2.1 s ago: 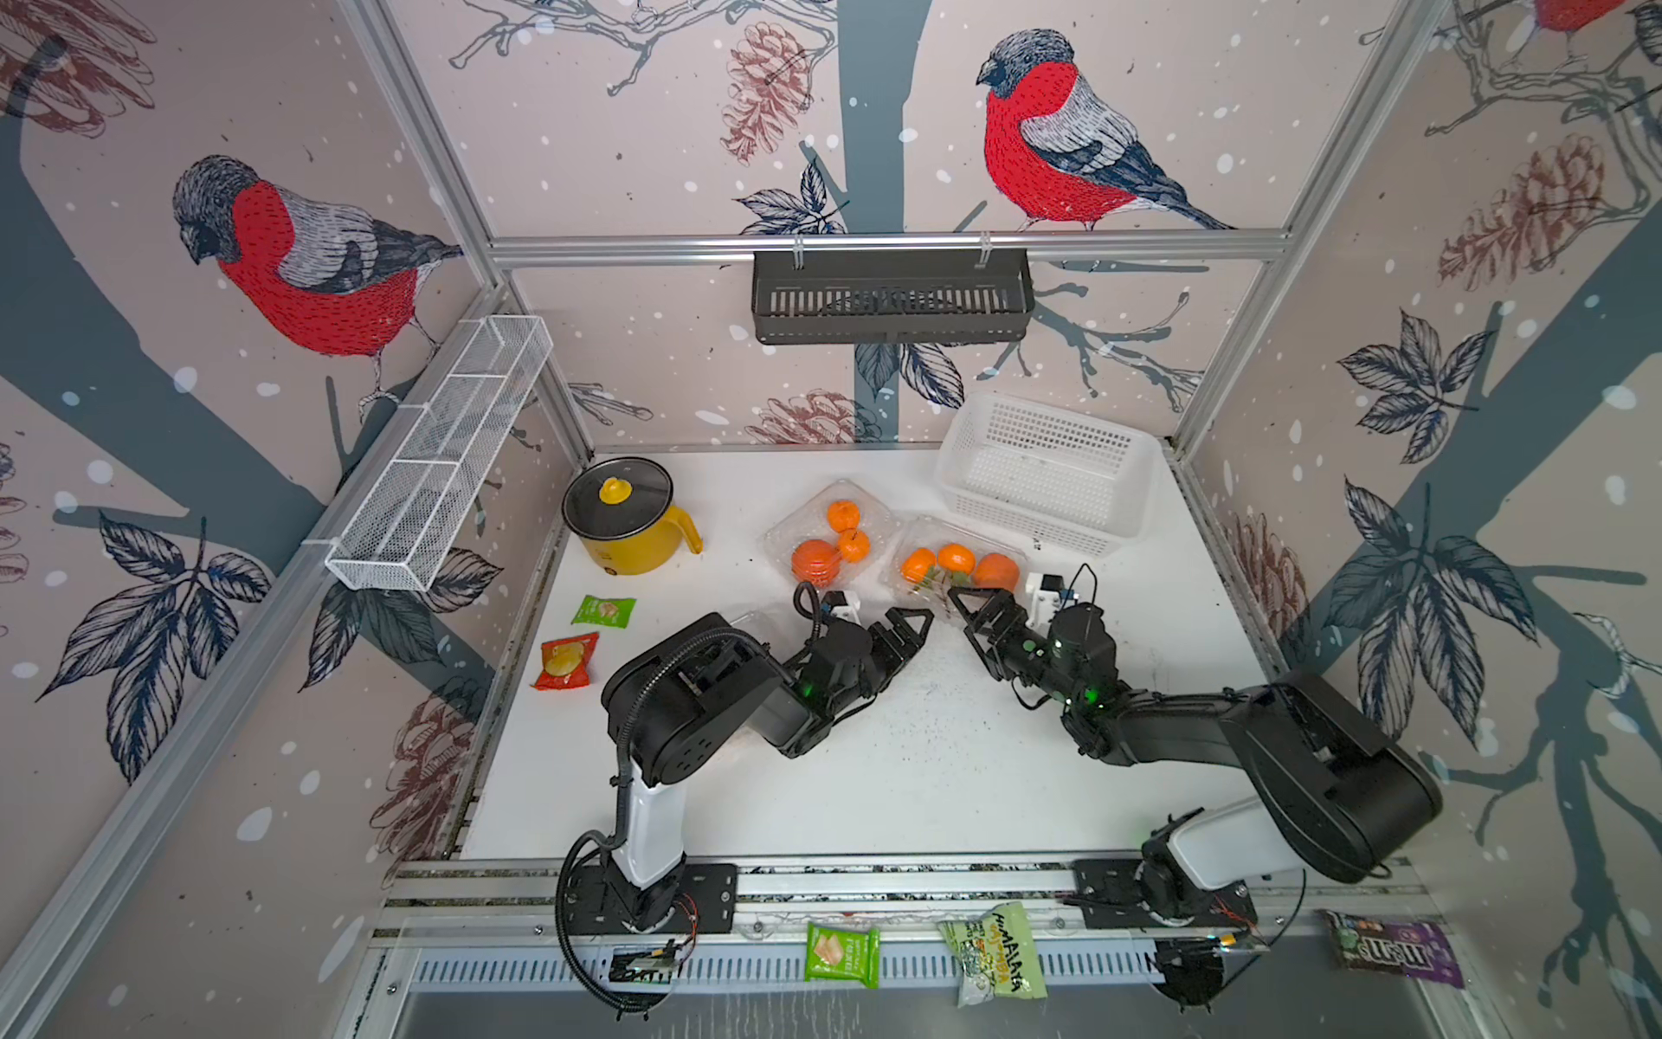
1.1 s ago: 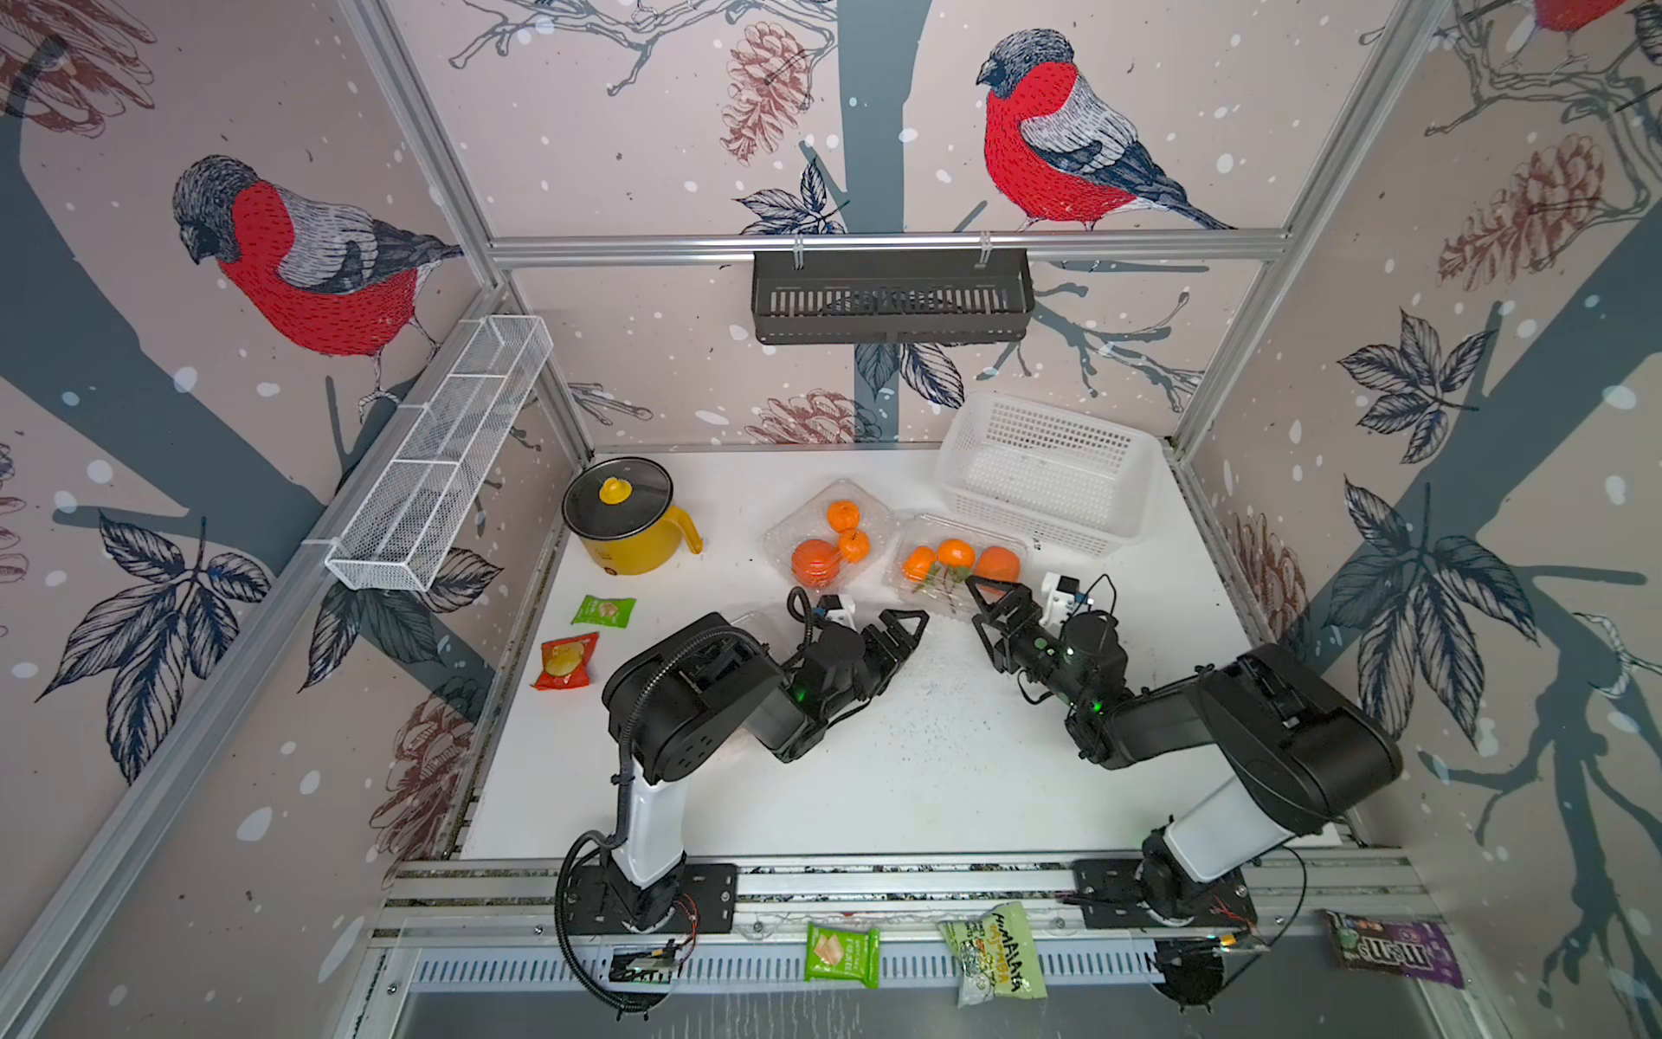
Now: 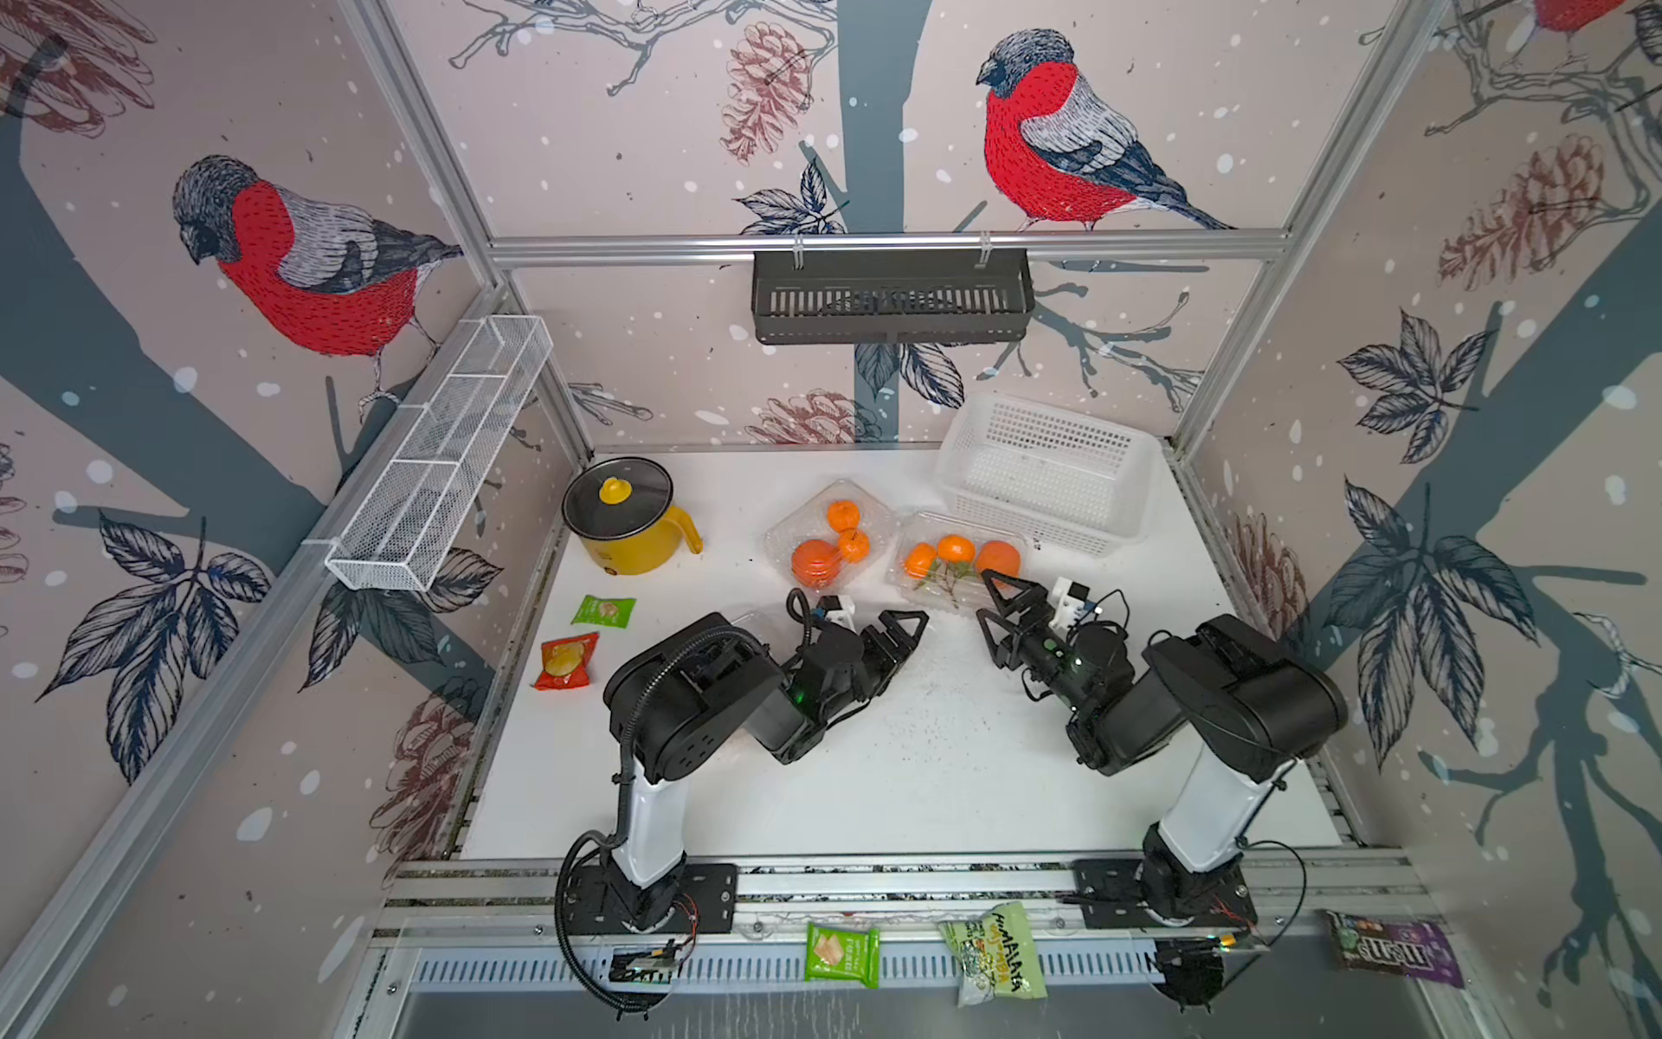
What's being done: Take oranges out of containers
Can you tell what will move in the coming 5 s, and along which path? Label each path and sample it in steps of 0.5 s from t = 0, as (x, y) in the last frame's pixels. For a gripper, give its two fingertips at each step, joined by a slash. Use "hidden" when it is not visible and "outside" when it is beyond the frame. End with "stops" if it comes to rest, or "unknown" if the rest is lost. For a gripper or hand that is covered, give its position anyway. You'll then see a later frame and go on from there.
robot's right gripper: (985, 574)/(980, 610) (987, 578)/(979, 619) (991, 570)/(980, 609) (991, 560)/(980, 598) (991, 557)/(981, 597) stops

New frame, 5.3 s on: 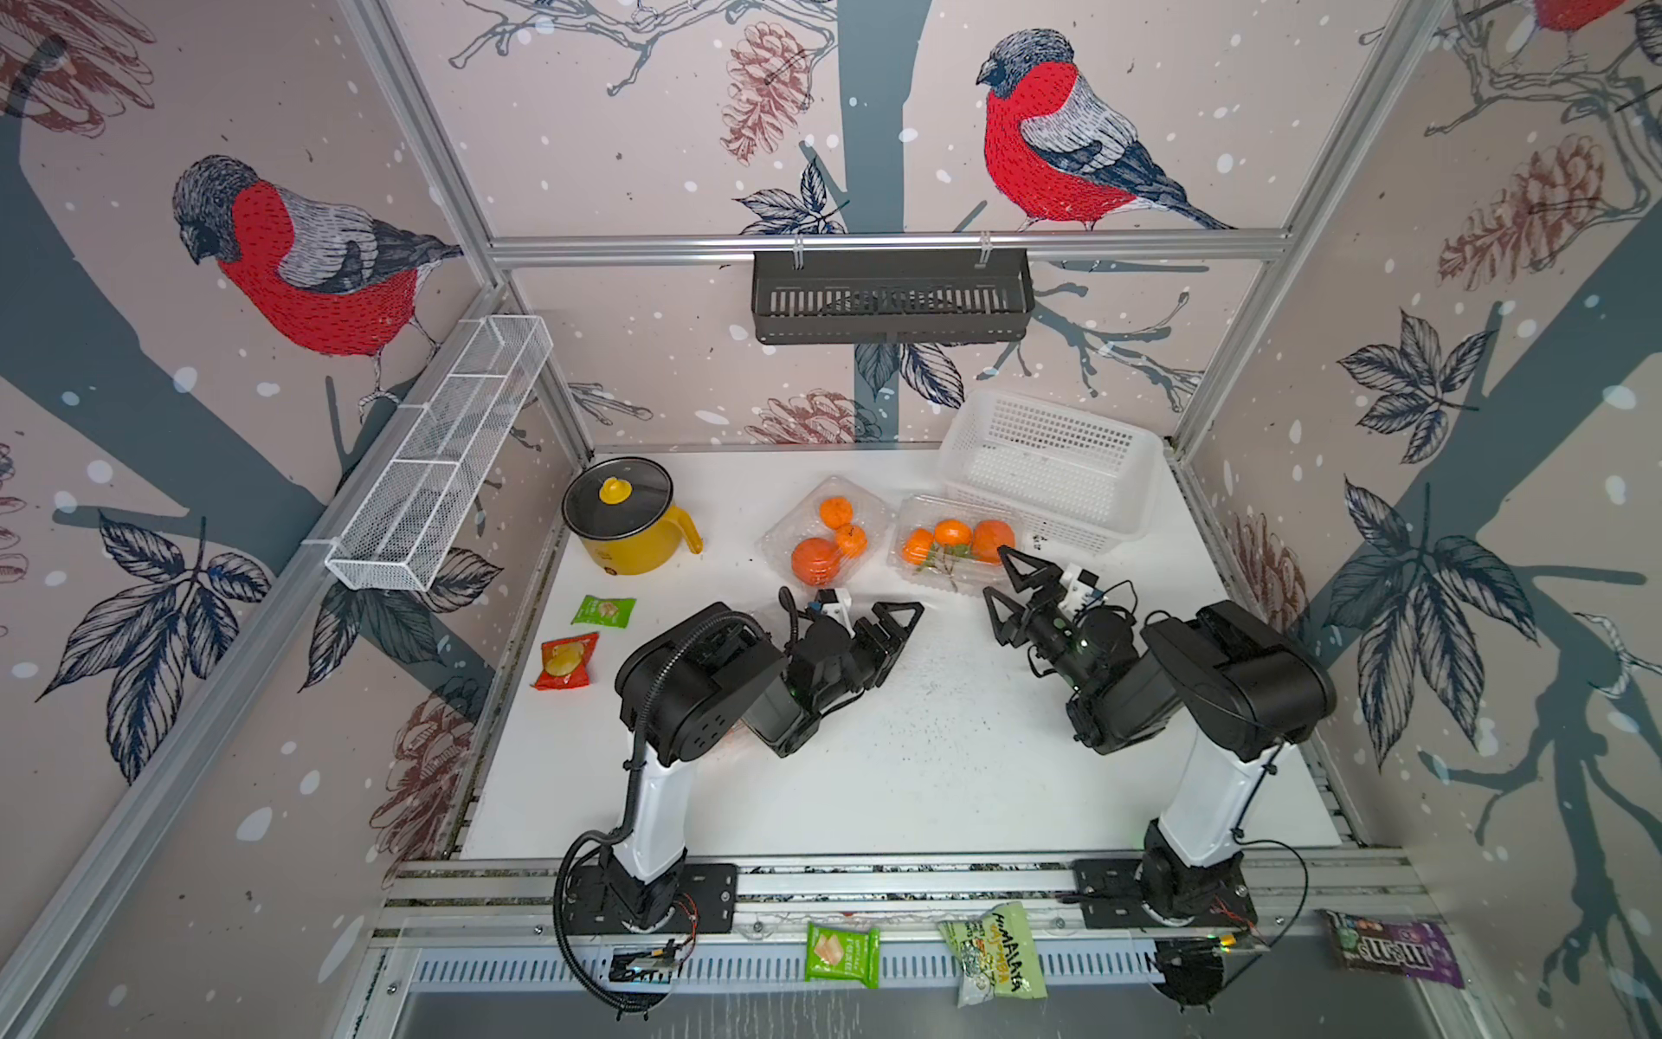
clear clamshell of oranges with green leaves: (956, 540) (961, 539) (966, 537) (971, 535) (980, 542) (992, 543) (999, 543) (1000, 543) (1000, 543) (995, 543) (986, 543)
white plastic basket: (1049, 468) (1052, 466) (1054, 464) (1057, 462) (1061, 460) (1068, 456) stops
robot's left gripper: (900, 642)/(919, 608) (880, 610)/(906, 576) (883, 576)/(913, 546) (897, 560)/(925, 530) (901, 551)/(930, 521) (918, 538)/(947, 509) (936, 540)/(963, 518) (940, 549)/(961, 532) (949, 557)/(972, 541) stops
robot's right gripper: (1001, 550)/(986, 589) (997, 548)/(984, 587) (1004, 546)/(990, 585) (1018, 535)/(1003, 572) (1035, 540)/(1023, 580) (1042, 540)/(1034, 582) (1049, 534)/(1048, 579) (1047, 533)/(1047, 577) (1043, 530)/(1041, 571) (1038, 527)/(1033, 557) (1030, 533)/(1025, 555)

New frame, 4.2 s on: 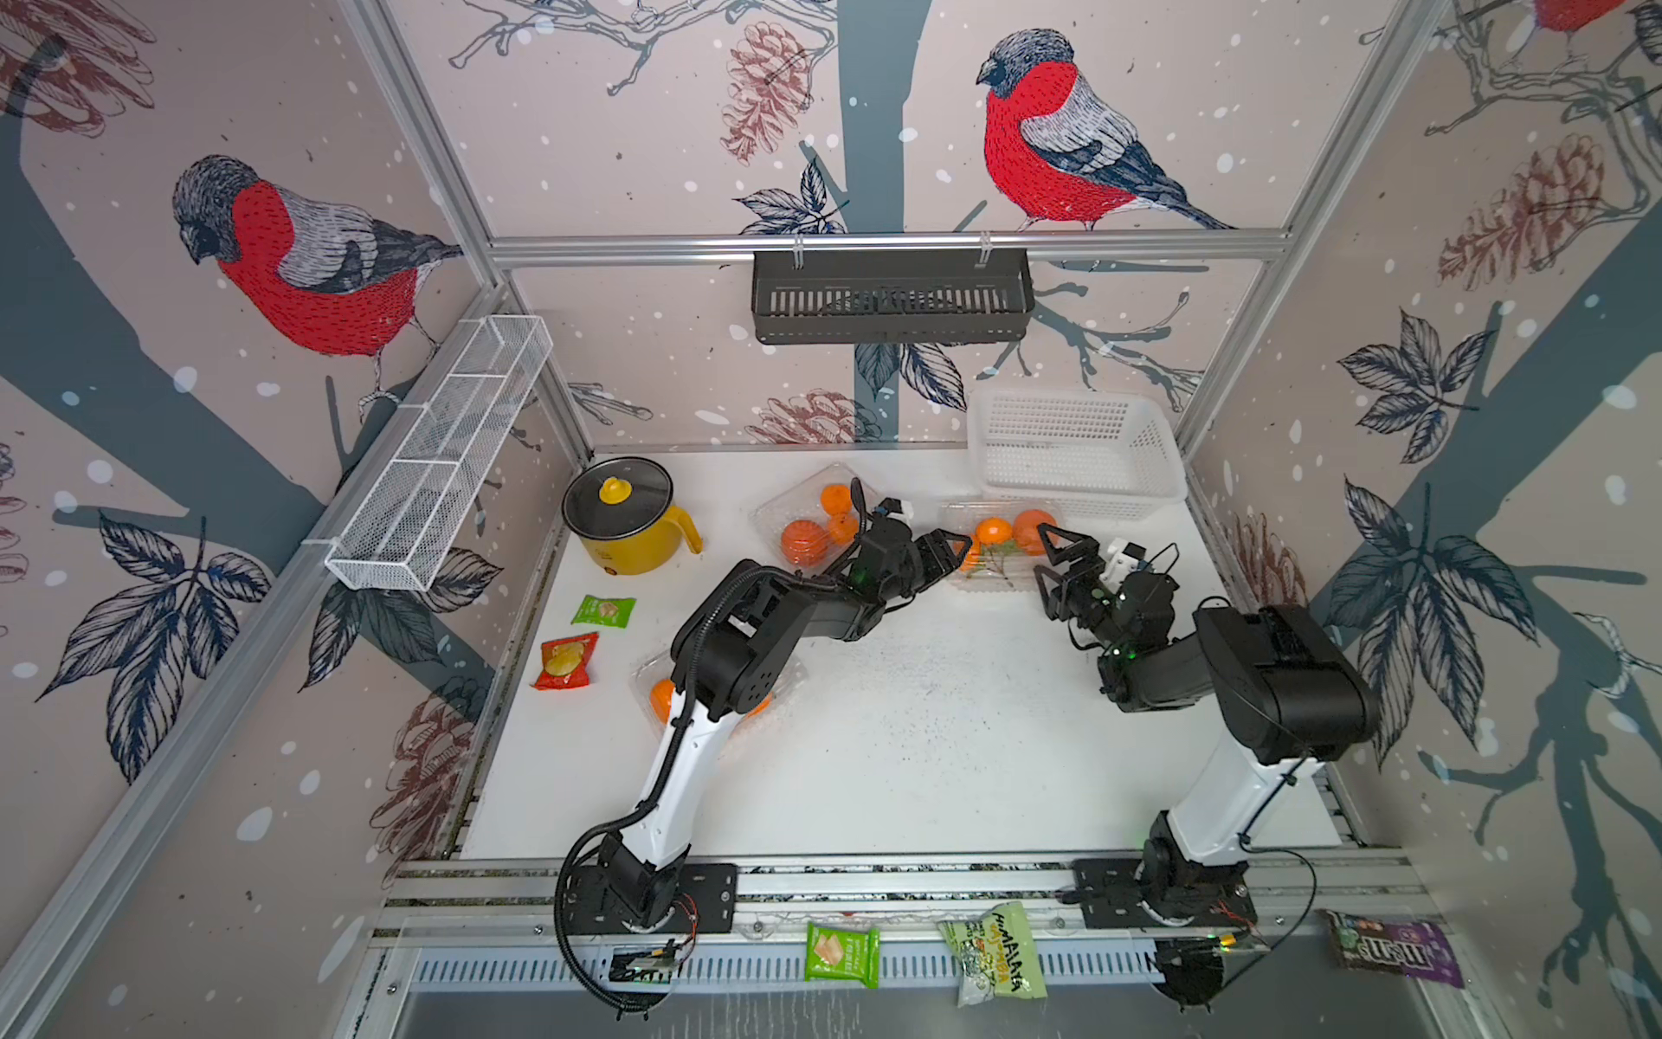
clear clamshell of oranges with green leaves: (1000, 543) (991, 543) (983, 543) (963, 545) (950, 551) (949, 553) (945, 555) (944, 554) (952, 548) (965, 539) (971, 535)
robot's left gripper: (949, 558)/(972, 542) (949, 562)/(972, 545) (939, 564)/(967, 543) (910, 614)/(944, 592) (914, 628)/(940, 603) (915, 625)/(939, 597) (911, 628)/(930, 598) (911, 625)/(926, 592) (904, 615)/(915, 580) (913, 602)/(927, 567) (920, 594)/(934, 559)
robot's right gripper: (1040, 527)/(1036, 567) (1034, 534)/(1029, 558) (1029, 529)/(1023, 550) (1010, 526)/(1001, 548) (998, 533)/(991, 555) (992, 540)/(984, 563) (986, 545)/(979, 568) stops

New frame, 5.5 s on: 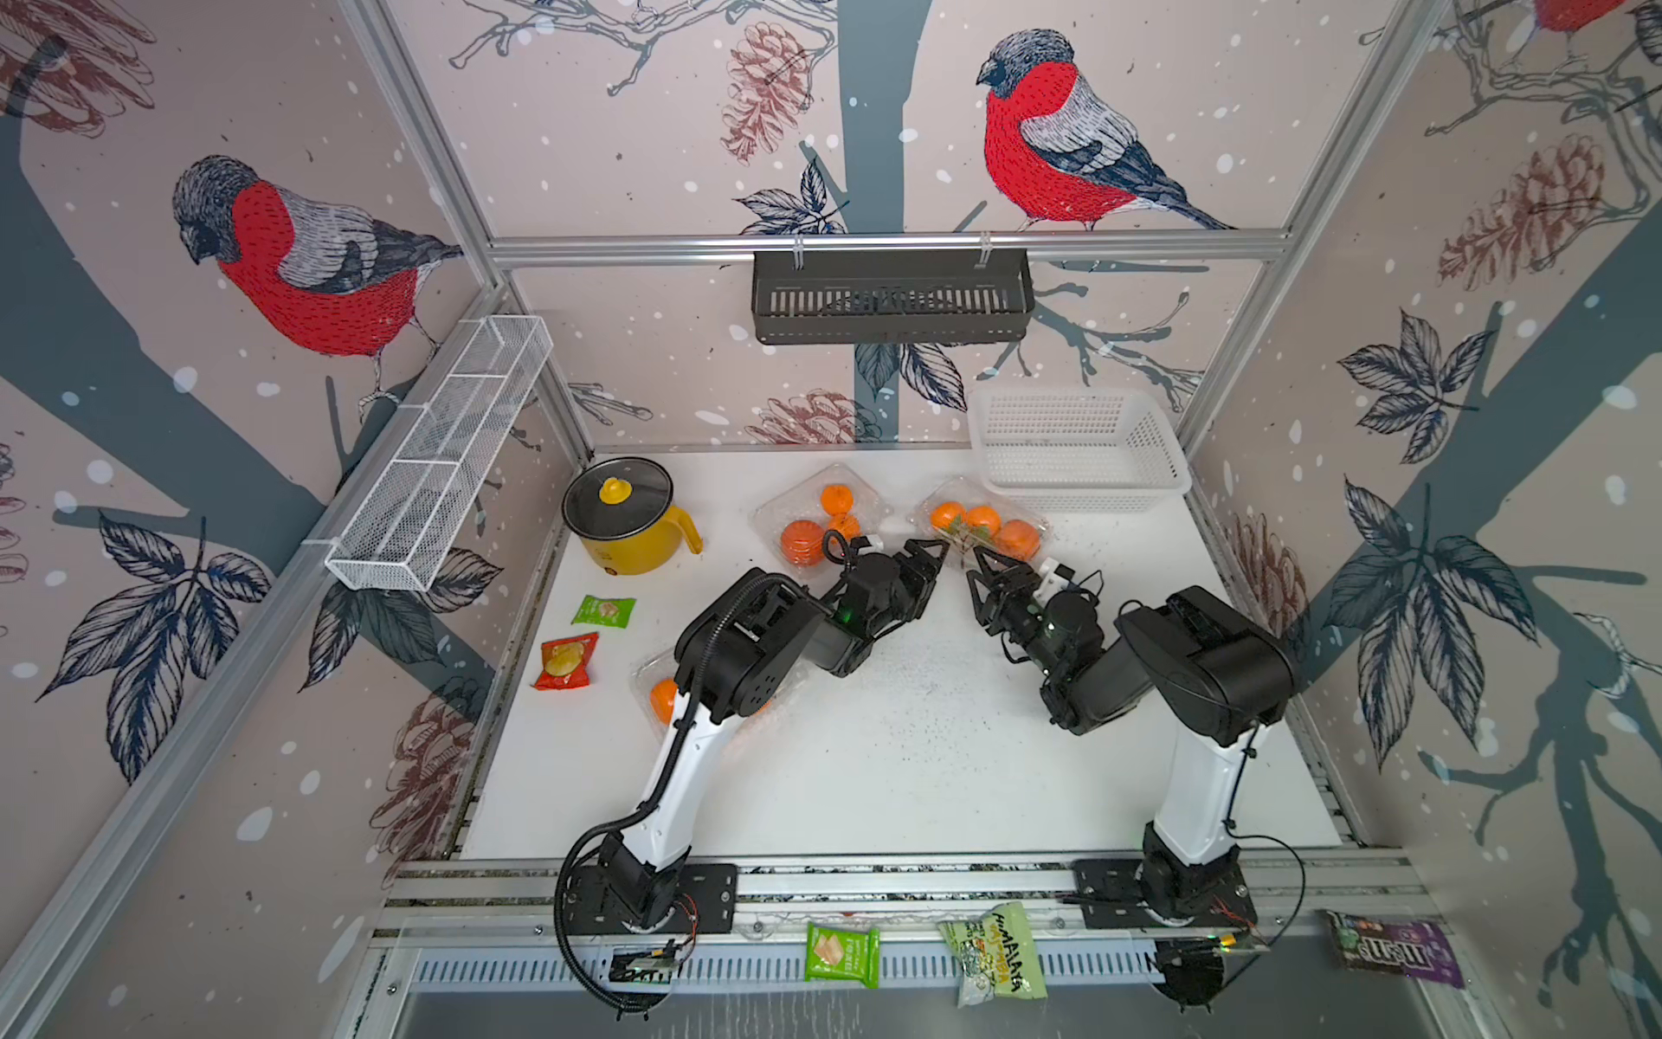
robot's left gripper: (930, 583)/(944, 549) (934, 581)/(947, 547) (939, 576)/(953, 541) (941, 576)/(955, 541) (941, 576)/(954, 541) (942, 577)/(955, 542) (943, 576)/(950, 557) (939, 593)/(946, 574) stops
robot's right gripper: (978, 548)/(970, 571) (996, 538)/(988, 563) (1006, 529)/(1004, 567) (993, 525)/(991, 564) (1003, 526)/(998, 564) (1004, 526)/(997, 562) (1004, 530)/(994, 566) (998, 552)/(996, 589) (991, 564)/(994, 600) (984, 554)/(983, 589) (977, 557)/(974, 595)

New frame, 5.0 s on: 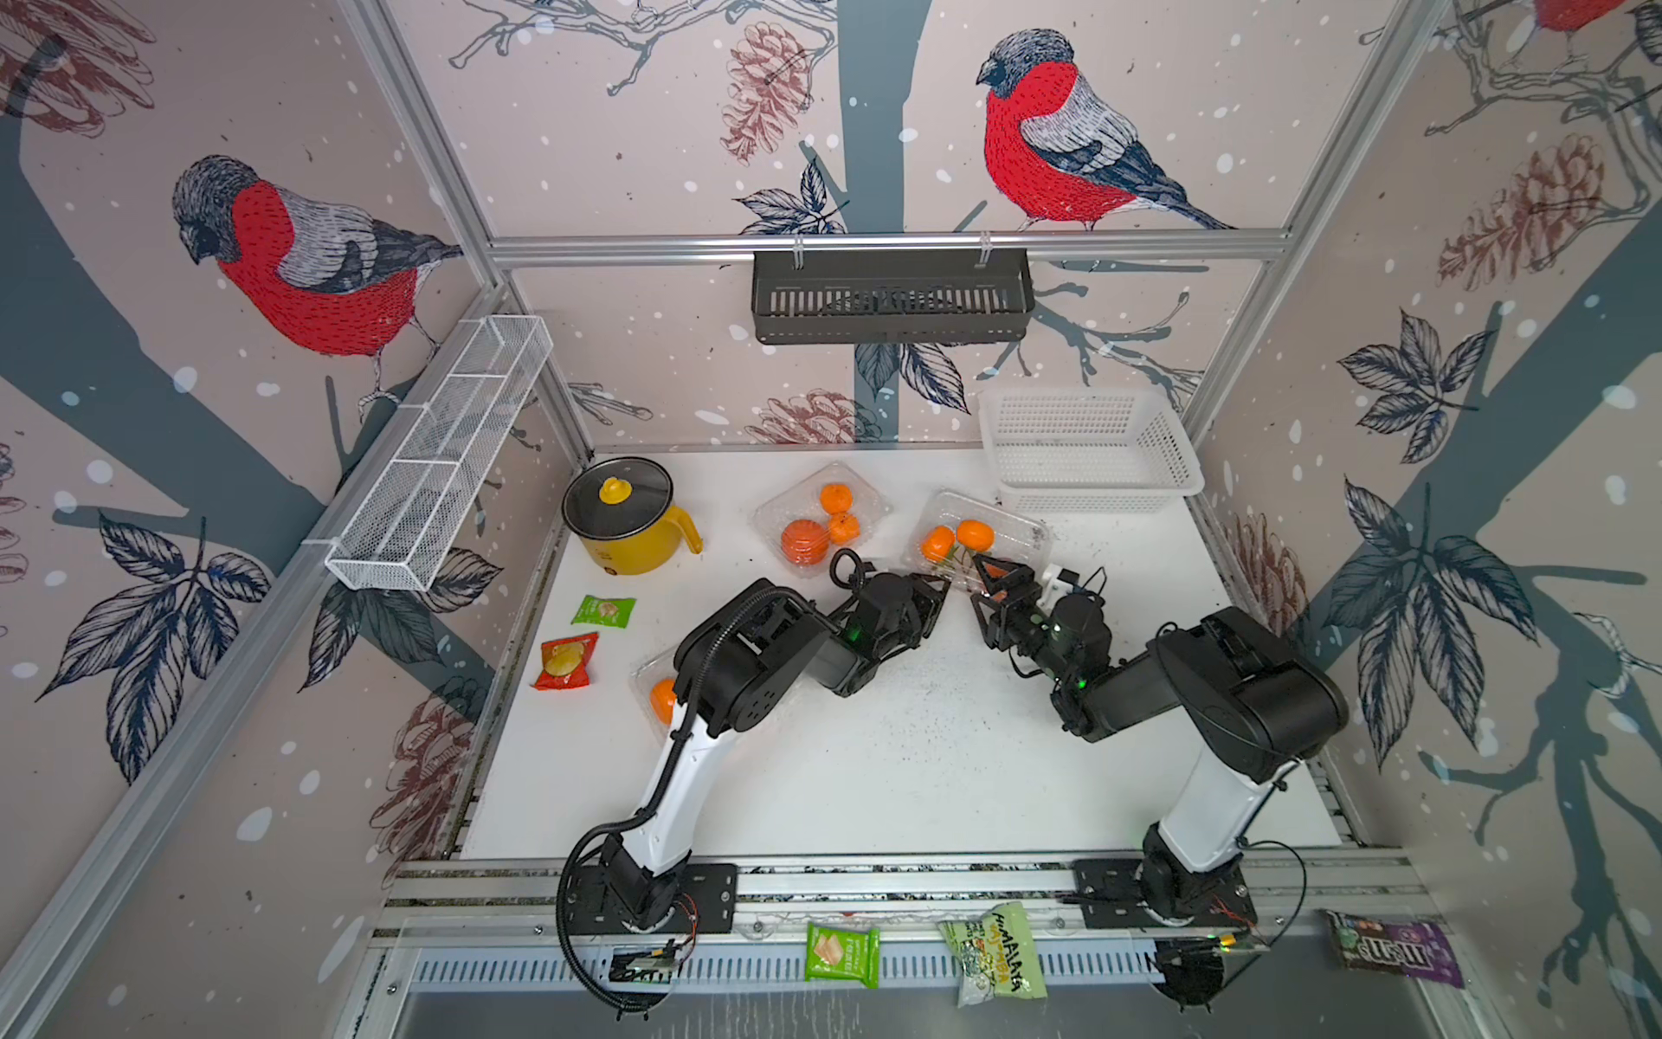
clear clamshell of oranges with green leaves: (979, 545) (976, 543) (966, 530) (963, 527) (961, 525) (953, 522) (949, 522) (953, 516) stops
white plastic basket: (1088, 447) (1088, 447) (1088, 447) (1088, 447) (1088, 447) (1096, 444) (1100, 446) (1113, 448) stops
robot's left gripper: (940, 602)/(948, 582) (940, 602)/(949, 582) (943, 602)/(951, 582) (942, 602)/(950, 582) (940, 604)/(948, 584) (940, 605)/(947, 585) (939, 604)/(947, 584) (938, 603)/(945, 583) (935, 604)/(944, 582) (900, 584)/(933, 550) (895, 489)/(940, 465)
robot's right gripper: (977, 557)/(974, 595) (985, 552)/(979, 590) (986, 537)/(979, 574) (978, 524)/(971, 558) (971, 507)/(968, 542) (963, 499)/(963, 534) (959, 495)/(966, 533) (981, 499)/(995, 538) (979, 498)/(994, 535) (1014, 462)/(1049, 491) (1005, 488)/(1045, 507)

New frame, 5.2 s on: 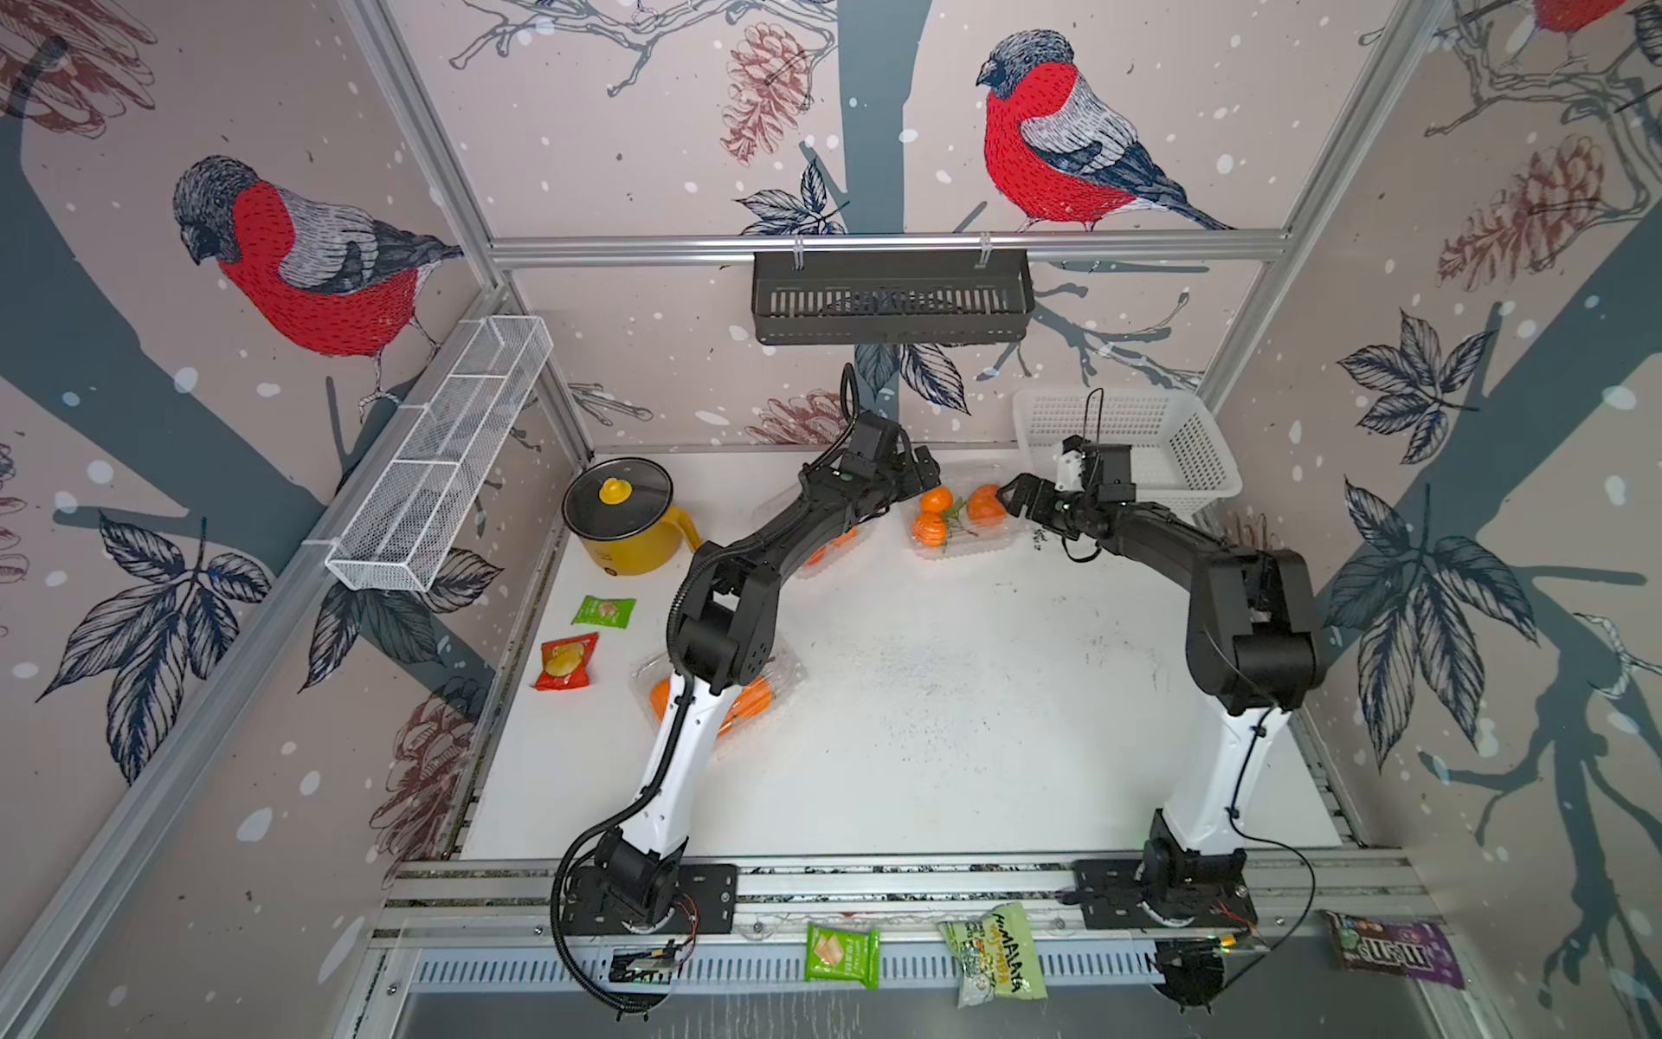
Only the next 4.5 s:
clear clamshell of oranges with green leaves: (961, 512) (952, 523) (943, 545) stops
robot's left gripper: (892, 486)/(938, 466) (893, 492)/(940, 476) (887, 503)/(936, 489) (893, 516)/(942, 503) (896, 517)/(944, 505) (896, 518)/(945, 506) (914, 488)/(969, 487) (914, 500)/(967, 503) stops
robot's right gripper: (998, 493)/(1037, 511) (974, 516)/(1007, 531) (997, 548)/(1023, 568) (1003, 597)/(1014, 612) (997, 595)/(1001, 603) (1001, 592)/(1005, 603) (1015, 593)/(1018, 603) (1012, 572)/(1013, 582) stops

